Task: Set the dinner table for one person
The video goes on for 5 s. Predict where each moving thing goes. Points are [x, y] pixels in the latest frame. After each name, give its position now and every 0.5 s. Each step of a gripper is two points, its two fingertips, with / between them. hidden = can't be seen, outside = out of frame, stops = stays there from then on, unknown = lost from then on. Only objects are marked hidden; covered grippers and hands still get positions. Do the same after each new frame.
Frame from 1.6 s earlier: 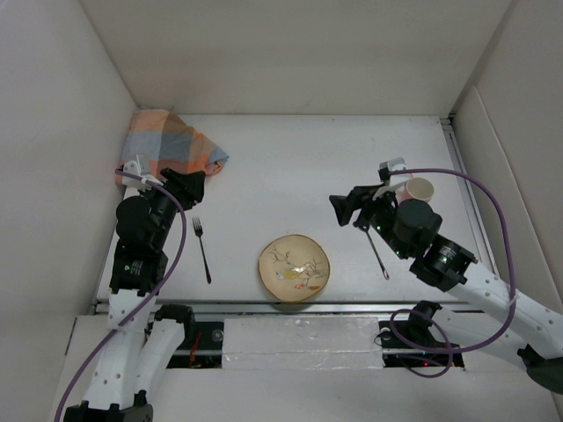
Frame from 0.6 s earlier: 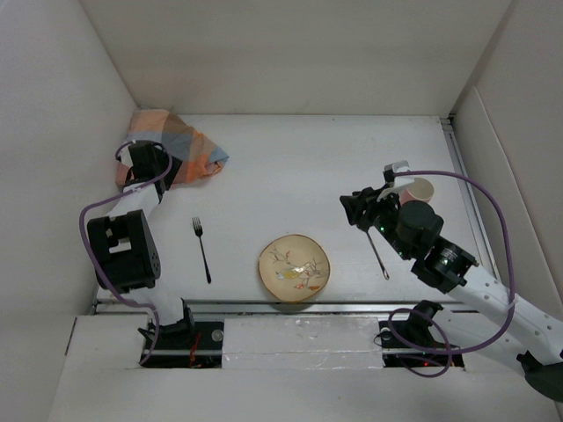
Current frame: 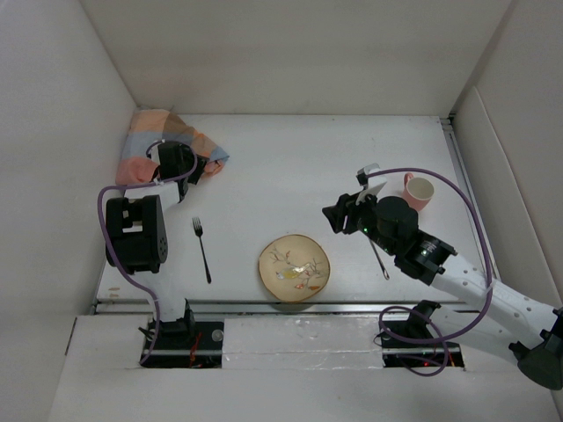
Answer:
checkered cloth placemat: [165, 149] [214, 156] [263, 162] [276, 164] [276, 164] [271, 164] [264, 165] [262, 164] [263, 166] [272, 152] [283, 126]
robot's left gripper: [202, 167]/[206, 159] [246, 142]/[247, 141] [284, 162]/[300, 154] [265, 202]/[273, 196] [259, 210]/[268, 200] [250, 203]/[252, 202] [232, 187]/[233, 185] [226, 169]/[227, 168] [222, 163]/[223, 162] [196, 112]/[197, 110] [202, 59]/[203, 58]
robot's right gripper: [323, 207]/[336, 202] [323, 202]/[335, 197] [338, 189]/[345, 188] [341, 185]/[346, 185] [341, 188]/[347, 187] [340, 188]/[354, 187] [323, 184]/[334, 186] [312, 189]/[324, 191] [312, 177]/[312, 177] [359, 107]/[359, 107] [371, 77]/[371, 77]

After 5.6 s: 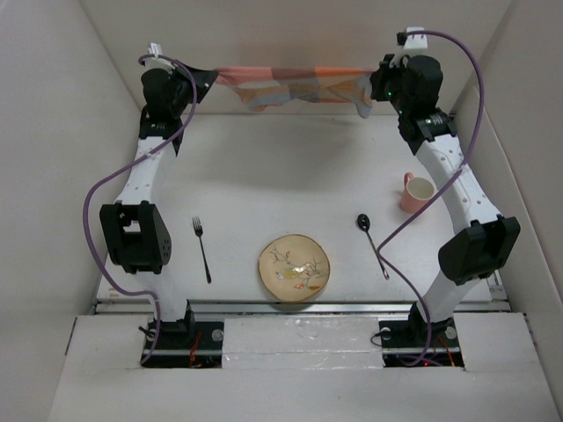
checkered cloth placemat: [293, 87] [295, 146] [293, 161] [290, 167] [290, 167] [290, 168] [290, 168] [290, 168] [287, 173] stops
robot's left gripper: [213, 73]/[214, 72] [228, 171]/[229, 170] [217, 175]/[219, 174] [210, 168]/[217, 160] [245, 177]/[248, 175] [241, 203]/[244, 200] [239, 188]/[243, 185] [255, 195]/[259, 192] [250, 203]/[254, 200] [249, 131]/[254, 127] [240, 150]/[245, 146]
robot's right gripper: [373, 75]/[373, 75] [354, 179]/[354, 179] [357, 189]/[358, 189] [360, 185]/[361, 185] [335, 197]/[335, 197] [336, 213]/[336, 213] [337, 196]/[337, 196] [325, 204]/[326, 204] [324, 213]/[325, 213] [329, 157]/[329, 157] [337, 148]/[337, 148]

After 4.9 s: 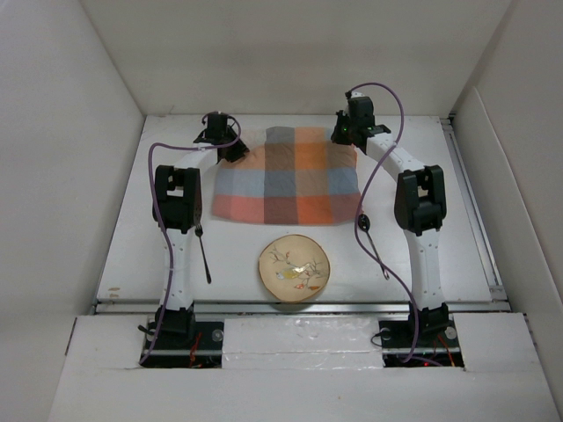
beige bird-pattern plate: [294, 268] [294, 268] [294, 268] [294, 268] [294, 268] [294, 268] [293, 269] [289, 250] [282, 188] [281, 177] [276, 168]
robot's left gripper: [244, 152]/[248, 148] [238, 151]/[243, 147] [234, 110]/[238, 107] [251, 161]/[252, 161] [229, 202]/[236, 202] [229, 207]/[237, 208] stops
robot's right gripper: [332, 137]/[332, 137] [349, 150]/[349, 150] [352, 130]/[352, 130] [342, 230]/[349, 229] [332, 273]/[342, 272] [319, 265]/[328, 265] [315, 262]/[318, 262] [312, 254]/[312, 254] [304, 184]/[305, 184] [300, 180]/[300, 181] [296, 173]/[296, 173]

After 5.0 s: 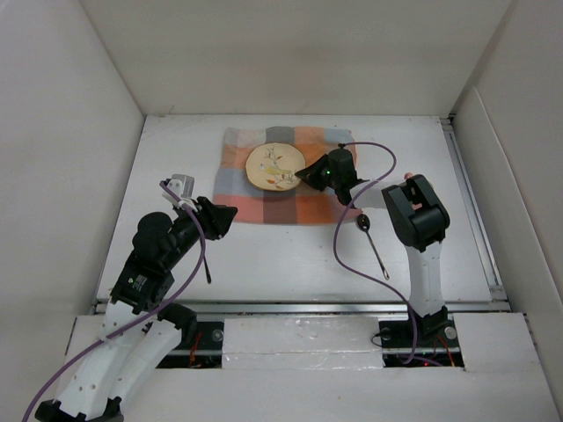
dark metal fork: [202, 249] [202, 249] [202, 249] [202, 249] [202, 249] [205, 234] [208, 214] [221, 181] [234, 175] stops
robot's left gripper: [227, 206]/[236, 207] [223, 205]/[231, 205] [209, 207]/[211, 207] [204, 214]/[211, 211] [195, 239]/[201, 236] [200, 240]/[203, 238] [199, 235]/[201, 234] [231, 158]/[233, 158] [237, 161]/[239, 161] [239, 166]/[240, 166] [237, 161]/[241, 161]
robot's right gripper: [296, 174]/[297, 174] [292, 168]/[299, 175] [295, 157]/[306, 165] [308, 169]/[308, 169] [323, 160]/[323, 160] [324, 161]/[324, 161] [345, 152]/[346, 152] [339, 168]/[340, 168] stops

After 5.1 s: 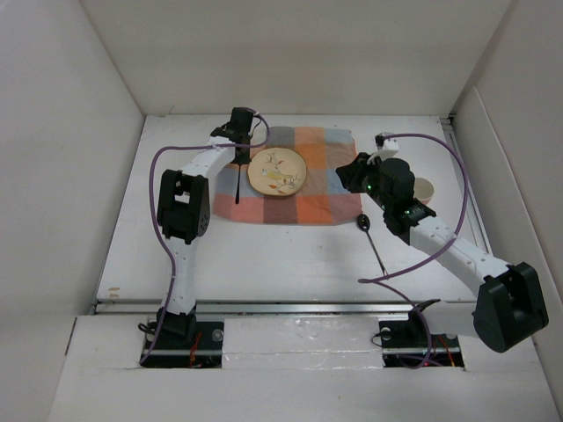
dark metal spoon: [372, 244] [372, 244] [372, 244] [372, 244] [371, 245] [370, 246] [370, 246] [369, 247] [366, 249] [354, 232] [329, 186]
robot's left gripper: [236, 161]/[241, 161] [239, 146]/[243, 146] [229, 195]/[236, 197] [228, 216]/[236, 221] [217, 218]/[224, 222] [212, 219]/[219, 222] [209, 219]/[215, 223] [207, 216]/[214, 220] [205, 216]/[212, 219] [209, 216]/[216, 219] [218, 217]/[225, 219]
robot's right gripper: [337, 168]/[340, 168] [344, 174]/[344, 174] [369, 233]/[379, 236] [365, 237]/[376, 242] [358, 235]/[369, 239] [348, 234]/[363, 239] [364, 232]/[376, 234] [363, 237]/[368, 238] [363, 245]/[363, 245] [368, 227]/[368, 227] [324, 178]/[324, 178]

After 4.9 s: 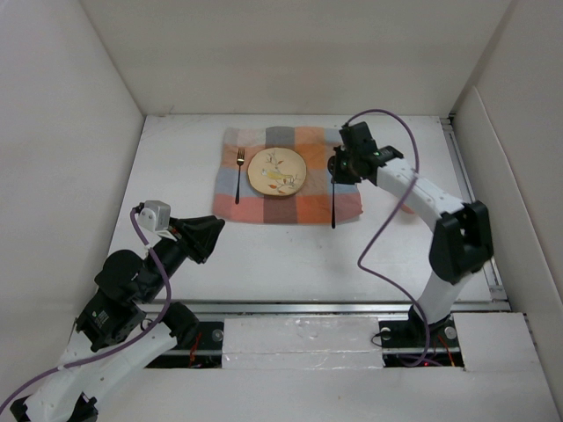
dark metal spoon: [333, 190] [319, 177] [315, 177] [317, 176] [316, 171] stops
pink mug: [417, 193] hidden [417, 193] [417, 193] [417, 193] [417, 193] [417, 193] [417, 193] [417, 195] [406, 176] [355, 129]
robot's right gripper: [333, 181]/[333, 181] [316, 168]/[316, 168] [316, 171]/[316, 171] [317, 168]/[317, 168] [317, 164]/[317, 164] [316, 156]/[323, 157] [390, 167]/[393, 168] [403, 186]/[413, 191] [403, 189]/[405, 190] [398, 177]/[399, 178] [346, 121]/[346, 121]

